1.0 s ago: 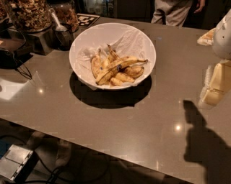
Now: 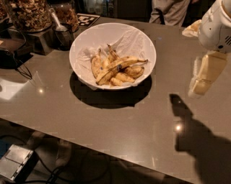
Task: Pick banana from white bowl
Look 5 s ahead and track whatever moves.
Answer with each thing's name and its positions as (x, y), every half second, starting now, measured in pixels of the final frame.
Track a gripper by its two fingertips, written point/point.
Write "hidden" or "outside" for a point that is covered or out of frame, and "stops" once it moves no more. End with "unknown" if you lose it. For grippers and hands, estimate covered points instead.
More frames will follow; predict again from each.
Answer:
robot gripper: (192, 96)/(183, 33) (184, 91)/(171, 31) (179, 89)/(163, 32) (168, 85)/(148, 32) (155, 79)/(130, 32) (145, 71)/(119, 30) (134, 66)/(116, 36) (129, 66)/(115, 45) (130, 72)/(118, 52) (130, 74)/(117, 57) (130, 78)/(117, 60)

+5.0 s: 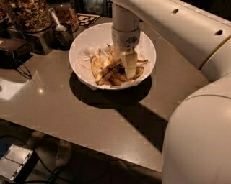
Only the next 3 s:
spotted banana with blue sticker: (119, 68) (118, 69) (121, 71) (120, 67) (123, 64) (129, 68) (135, 73)
robot gripper: (130, 78)/(117, 60) (130, 78)/(118, 62) (130, 77)/(123, 66) (129, 73)/(123, 62) (132, 69)/(126, 59) (138, 76)/(133, 62) (144, 82)/(141, 66)

